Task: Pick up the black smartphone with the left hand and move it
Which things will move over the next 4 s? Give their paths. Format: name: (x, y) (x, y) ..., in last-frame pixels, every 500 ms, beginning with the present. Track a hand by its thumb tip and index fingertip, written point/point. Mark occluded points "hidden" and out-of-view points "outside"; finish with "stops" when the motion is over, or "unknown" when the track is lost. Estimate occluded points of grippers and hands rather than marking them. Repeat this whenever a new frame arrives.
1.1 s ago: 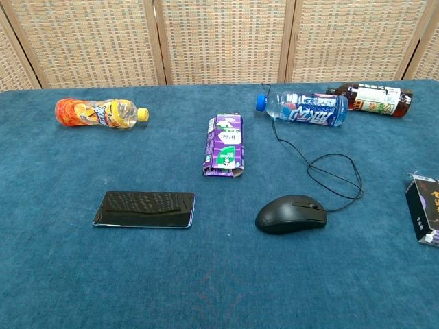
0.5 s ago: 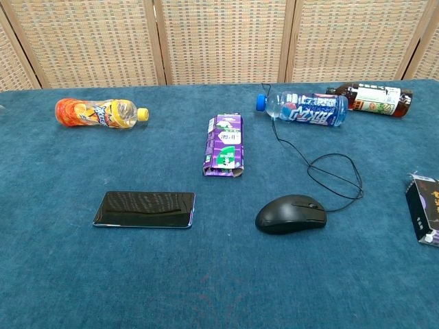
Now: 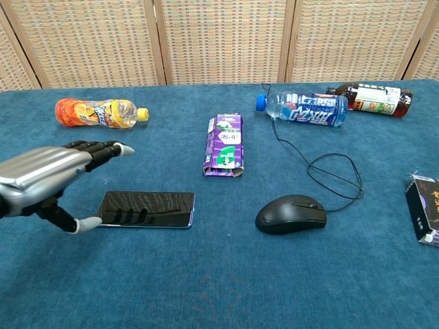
black smartphone with light blue back: (145, 209) (145, 209) (145, 209) (144, 208) (147, 188) (154, 171) (165, 152) (169, 156) (169, 156)
purple milk carton: (224, 145) (224, 145) (224, 145) (224, 145) (224, 145) (224, 145) (224, 145) (239, 145) (239, 145)
left robot hand: (100, 221)/(133, 151) (125, 231)/(155, 167) (139, 231)/(165, 172) (143, 228)/(160, 190) (138, 199)/(152, 184) (145, 173)/(154, 164) (154, 141)/(160, 132) (164, 134)/(174, 113) (111, 118)/(128, 57)

